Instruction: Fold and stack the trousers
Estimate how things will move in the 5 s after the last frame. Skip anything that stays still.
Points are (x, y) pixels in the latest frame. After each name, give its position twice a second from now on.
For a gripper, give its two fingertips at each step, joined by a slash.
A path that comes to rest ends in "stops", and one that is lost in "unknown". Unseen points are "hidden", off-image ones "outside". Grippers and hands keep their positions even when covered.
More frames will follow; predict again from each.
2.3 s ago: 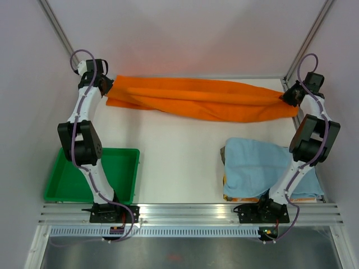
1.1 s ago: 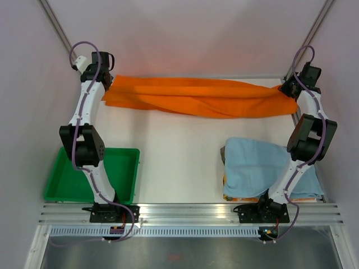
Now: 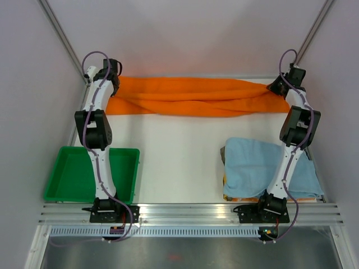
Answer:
orange trousers: (195, 97) (195, 96) (196, 96) (196, 96) (194, 95) (194, 102) (194, 115) (192, 122) stops
robot's left gripper: (111, 93)/(111, 93) (109, 83)/(117, 73) (112, 97)/(120, 89) (124, 106)/(128, 102) (129, 95)/(131, 93) (126, 106)/(127, 105) (118, 127)/(119, 126) (107, 114)/(111, 111) (106, 113)/(111, 109) (108, 115)/(112, 112) (107, 121)/(112, 117)
robot's right gripper: (268, 87)/(268, 87) (262, 77)/(269, 81) (263, 82)/(272, 85) (263, 97)/(269, 100) (264, 98)/(265, 98) (264, 108)/(264, 108) (265, 124)/(265, 124) (264, 113)/(268, 116) (258, 112)/(265, 119) (258, 102)/(261, 106) (259, 99)/(264, 106)

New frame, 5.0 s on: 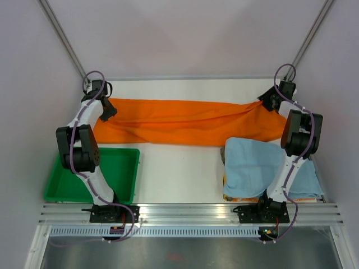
orange trousers: (191, 122) (191, 122) (191, 122) (192, 121) (192, 119) stops
robot's left gripper: (107, 119)/(112, 116) (107, 121)/(111, 117) (112, 120)/(112, 120) (111, 104)/(111, 104) (115, 95)/(115, 95) (115, 97)/(115, 97) (115, 97)/(115, 97) (114, 97)/(114, 97) (107, 87)/(107, 87) (113, 92)/(113, 92) (108, 97)/(120, 88)
robot's right gripper: (259, 98)/(263, 104) (260, 103)/(266, 109) (262, 102)/(268, 108) (267, 106)/(274, 112) (270, 103)/(277, 109) (271, 96)/(280, 102) (271, 101)/(280, 107) (274, 103)/(274, 103) (286, 89)/(286, 89) (281, 100)/(281, 100) (271, 94)/(279, 99)

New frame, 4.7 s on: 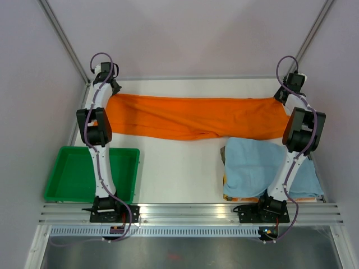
robot's left gripper: (114, 93)/(115, 93) (104, 98)/(117, 89) (93, 121)/(103, 108) (107, 122)/(112, 112) (106, 123)/(111, 114) (107, 123)/(109, 118) (106, 119)/(106, 119) (97, 107)/(97, 107) (100, 126)/(100, 126) (87, 135)/(96, 122) (92, 128)/(101, 117)
robot's right gripper: (278, 97)/(278, 97) (270, 88)/(282, 94) (270, 102)/(283, 110) (265, 112)/(276, 119) stops

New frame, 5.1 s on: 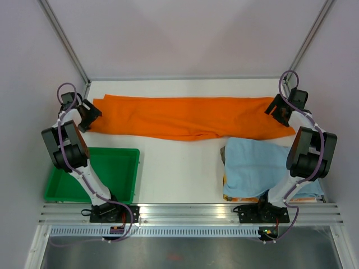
orange trousers: (192, 118) (192, 118) (192, 118) (193, 118) (191, 118) (190, 117) (198, 116) (210, 117) stops
robot's left gripper: (91, 127)/(101, 116) (80, 110)/(95, 103) (89, 119)/(104, 115) (96, 117)/(107, 116) (103, 116)/(103, 116) (88, 101)/(88, 101) (147, 91)/(147, 91) (189, 97)/(189, 97) (197, 101)/(197, 101) (186, 110)/(203, 108) (167, 140)/(179, 134)
robot's right gripper: (266, 112)/(278, 120) (266, 113)/(278, 121) (266, 114)/(278, 121) (267, 115)/(280, 122) (268, 113)/(281, 121) (257, 113)/(270, 119) (254, 114)/(266, 123) (253, 112)/(264, 121) (252, 112)/(263, 121) (249, 112)/(260, 120) (218, 110)/(228, 111)

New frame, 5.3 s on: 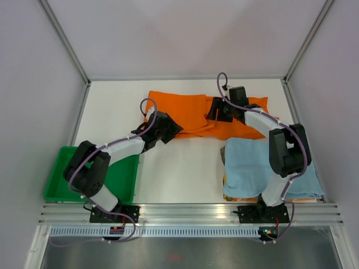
orange trousers: (211, 116) (211, 116) (211, 116) (210, 117) (206, 119) (204, 121) stops
robot's left gripper: (175, 135)/(182, 129) (177, 140)/(182, 134) (178, 141)/(182, 135) (182, 135)/(182, 135) (171, 136)/(171, 136) (163, 147)/(172, 137) (166, 114)/(177, 108) (200, 128)/(207, 130) (199, 141)/(203, 142) (179, 120)/(191, 120) (124, 113)/(136, 107)
robot's right gripper: (207, 118)/(217, 119) (206, 117)/(216, 119) (206, 115)/(212, 117) (207, 112)/(207, 112) (207, 109)/(207, 109) (207, 124)/(215, 124) (223, 108)/(226, 108) (246, 125)/(246, 125) (246, 122)/(246, 122) (245, 116)/(248, 117) (220, 110)/(223, 110)

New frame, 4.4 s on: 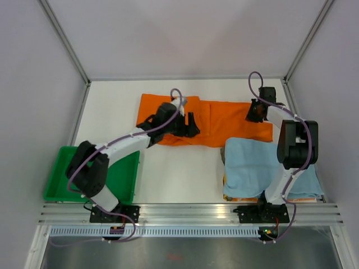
orange trousers: (204, 122) (204, 122) (204, 122) (204, 122) (197, 120) (179, 114) (180, 112) (190, 113) (194, 115) stops
robot's left gripper: (186, 129)/(198, 130) (125, 110)/(137, 105) (133, 122)/(141, 118) (141, 122)/(141, 122) (138, 106)/(138, 106) (133, 86)/(133, 86) (160, 71)/(160, 71) (200, 85)/(200, 85) (214, 104)/(230, 108) (182, 98)/(198, 96) (165, 127)/(178, 125)
robot's right gripper: (246, 119)/(247, 119) (229, 109)/(232, 109) (207, 115)/(209, 115) (200, 126)/(201, 126) (198, 130)/(198, 130) (171, 123)/(171, 123) (196, 99)/(203, 101) (260, 92)/(268, 98) (253, 99)/(260, 104) (233, 101)/(240, 105) (213, 118)/(221, 121)

